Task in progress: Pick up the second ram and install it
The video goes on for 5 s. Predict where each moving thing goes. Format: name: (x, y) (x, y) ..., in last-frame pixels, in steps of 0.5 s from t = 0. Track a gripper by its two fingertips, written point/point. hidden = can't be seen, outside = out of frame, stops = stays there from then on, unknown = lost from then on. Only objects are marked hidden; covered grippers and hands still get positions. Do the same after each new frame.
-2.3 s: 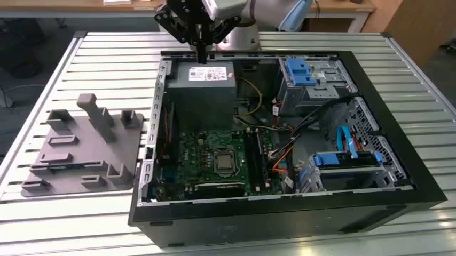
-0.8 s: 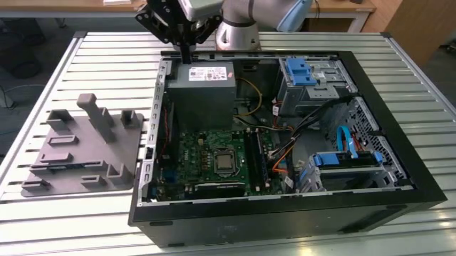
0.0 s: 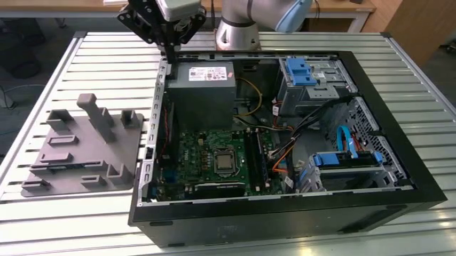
gripper: (174, 65)/(174, 65) (168, 66)/(168, 66) (162, 66)/(162, 66) (154, 66)/(154, 66) (146, 66)/(146, 66) (138, 66)/(137, 66) (129, 67)/(129, 67) (120, 67)/(119, 67) (111, 67)/(111, 67) (104, 68)/(104, 68) (98, 68)/(98, 68)

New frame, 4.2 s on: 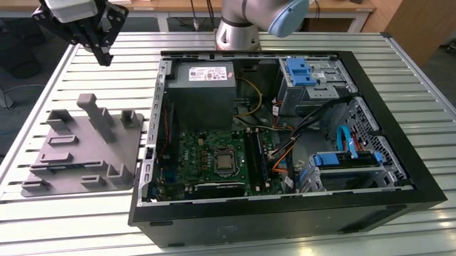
gripper: (108, 67)/(108, 67) (102, 68)/(102, 68) (96, 68)/(96, 68) (89, 68)/(89, 68) (84, 68)/(83, 68) (78, 68)/(78, 68) (72, 69)/(72, 69) (64, 69)/(64, 69) (55, 69)/(55, 69) (46, 69)/(46, 69) (39, 70)/(39, 70)

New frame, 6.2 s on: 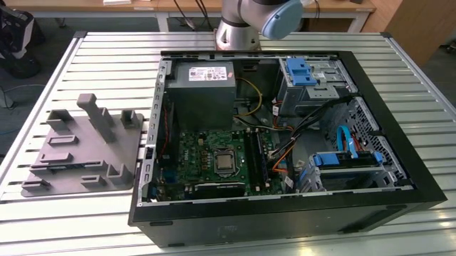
gripper: (29, 73)/(29, 73) (31, 77)/(31, 77) (31, 81)/(31, 81) (30, 87)/(30, 87) (28, 94)/(28, 94) (27, 97)/(27, 97) (30, 102)/(30, 102) (30, 102)/(30, 102) (30, 102)/(30, 102) (31, 103)/(31, 103) (33, 106)/(33, 106)

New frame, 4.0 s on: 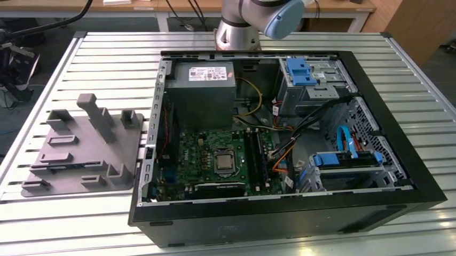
gripper: (30, 102)/(30, 102) (31, 103)/(31, 103) (33, 106)/(33, 106) (35, 108)/(35, 108) (36, 110)/(36, 110) (37, 111)/(37, 111) (38, 112)/(38, 112) (39, 114)/(39, 114) (40, 115)/(40, 115) stops

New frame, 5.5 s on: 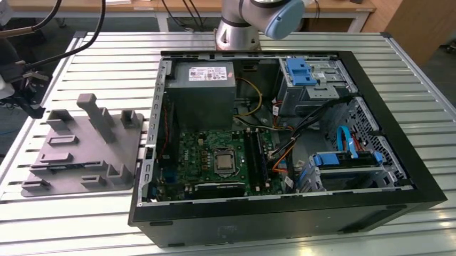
gripper: (42, 119)/(42, 119) (43, 120)/(43, 120) (44, 121)/(44, 121) (44, 122)/(44, 122) (45, 124)/(45, 124) (45, 125)/(45, 125) (45, 127)/(45, 127) (45, 128)/(45, 128) (46, 130)/(46, 130) stops

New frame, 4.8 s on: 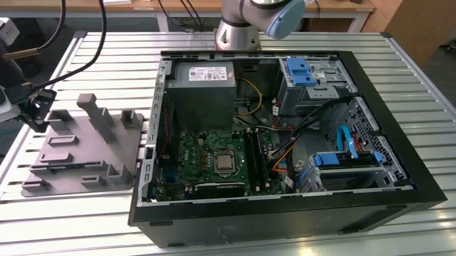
gripper: (46, 133)/(46, 133) (47, 134)/(46, 134) (47, 136)/(47, 136) (47, 138)/(47, 138) (47, 139)/(47, 139) (47, 141)/(47, 141) (47, 144)/(47, 144) (51, 146)/(51, 146) (54, 147)/(54, 147) stops

